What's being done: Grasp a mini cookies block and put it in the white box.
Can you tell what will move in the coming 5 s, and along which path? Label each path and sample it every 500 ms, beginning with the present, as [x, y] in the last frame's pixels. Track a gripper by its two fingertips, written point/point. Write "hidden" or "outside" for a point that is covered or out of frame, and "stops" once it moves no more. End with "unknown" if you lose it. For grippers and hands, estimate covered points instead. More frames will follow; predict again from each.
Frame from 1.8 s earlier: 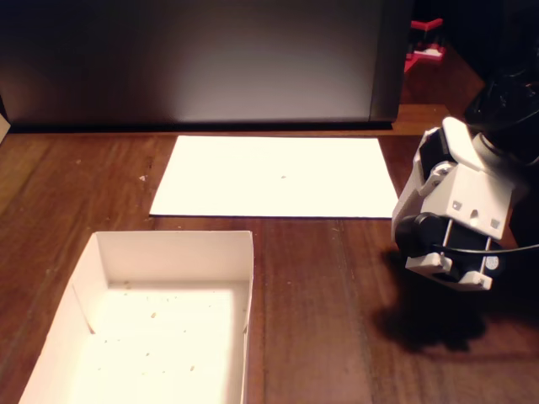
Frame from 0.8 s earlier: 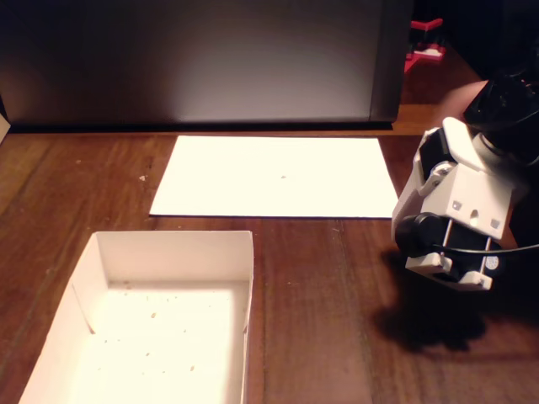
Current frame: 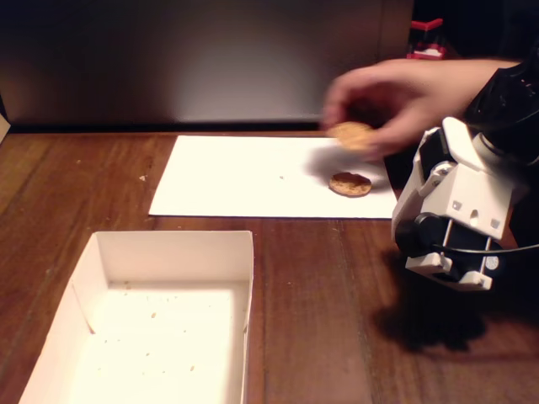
mini chocolate chip cookie: [353, 136] [279, 167] stops
gripper: [412, 261]/[412, 261] [412, 261]/[412, 261] [412, 261]/[412, 261] [412, 261]/[412, 261] [412, 261]/[412, 261] [363, 217]/[363, 217] [350, 132]/[347, 128] [343, 144]/[337, 139] [310, 138]/[302, 133] [307, 160]/[278, 143] [290, 169]/[257, 152]

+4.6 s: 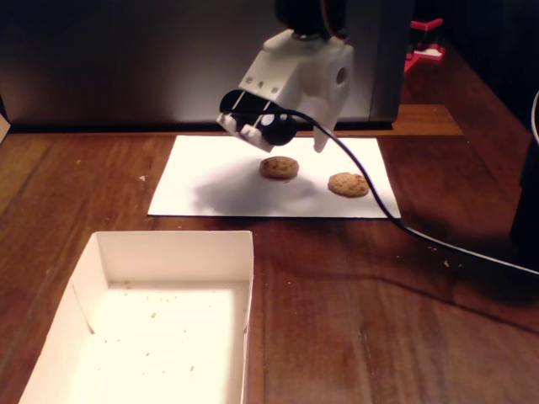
mini chocolate chip cookie: [279, 167] [279, 167] [279, 167] [278, 168] [278, 169] [277, 169] [267, 152] [240, 74] [205, 62] [191, 126] hidden
gripper: [302, 163]/[270, 144] [292, 174]/[259, 158] [294, 184]/[255, 166] [293, 193]/[256, 176] [289, 193]/[265, 182] [286, 194]/[264, 183] [276, 179]/[252, 167] [245, 98]/[214, 79] [207, 79]/[159, 54] [209, 154]/[148, 133] [196, 278]/[137, 272]

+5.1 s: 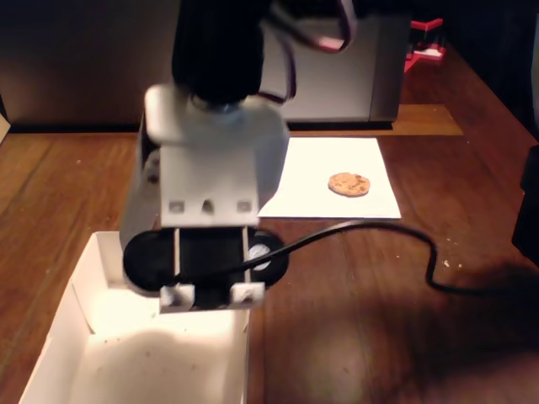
mini chocolate chip cookie: hidden [184, 332] [210, 332] stops
gripper: [196, 296]/[138, 291] [195, 310]/[122, 304] [199, 303]/[149, 299] [215, 178]/[196, 173] [226, 122]/[225, 122] [269, 84]/[269, 84] [311, 85]/[311, 85] [316, 128]/[316, 128] [328, 140]/[328, 140] [347, 163]/[341, 161] [349, 164]/[300, 143]

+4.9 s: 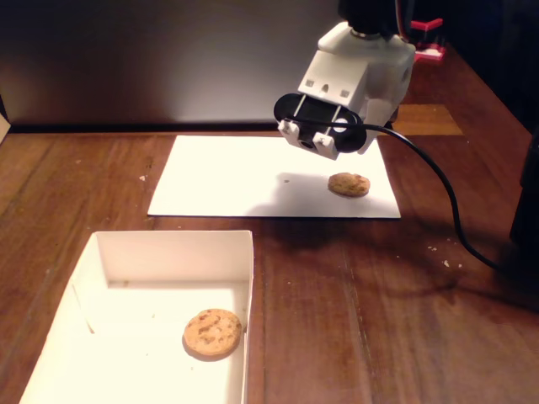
mini chocolate chip cookie: [349, 184] [349, 184] [349, 184] [349, 184] hidden hidden [349, 185] [347, 183] [332, 153] [294, 96] [248, 76]
gripper: [347, 164]/[300, 144] [359, 181]/[310, 165] [363, 190]/[314, 174] [363, 195]/[317, 179] [368, 205]/[321, 190] [366, 207]/[324, 192] [364, 206]/[335, 195] [363, 206]/[335, 195] [342, 175]/[313, 163] [298, 106]/[266, 90] [264, 96]/[224, 80]

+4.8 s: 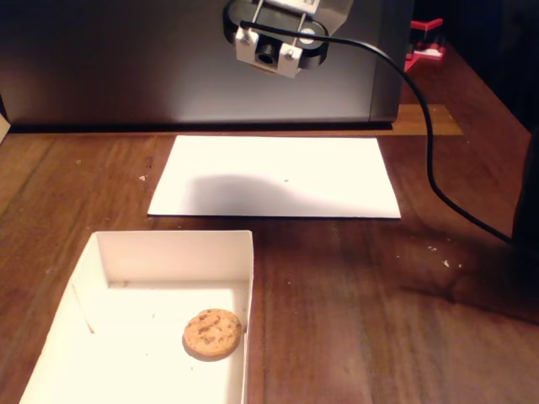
mini chocolate chip cookie: [266, 62] [221, 97] [175, 133] hidden hidden [158, 323] stops
gripper: [275, 85]/[239, 68] [239, 115]/[194, 100] [197, 161]/[139, 141] [163, 238]/[105, 223] [175, 300]/[122, 291] [179, 294]/[86, 283] [185, 287]/[184, 286] [181, 249]/[181, 249] [201, 108]/[201, 108] [239, 36]/[239, 35] [286, 76]/[285, 76]

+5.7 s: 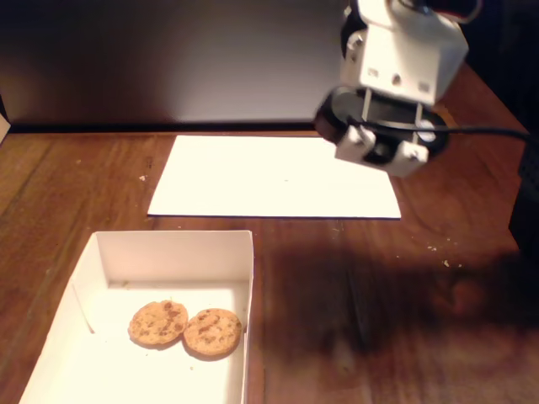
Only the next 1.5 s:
gripper: [350, 172]/[350, 172] [382, 228]/[382, 228] [391, 242]/[391, 242] [400, 255]/[400, 255]

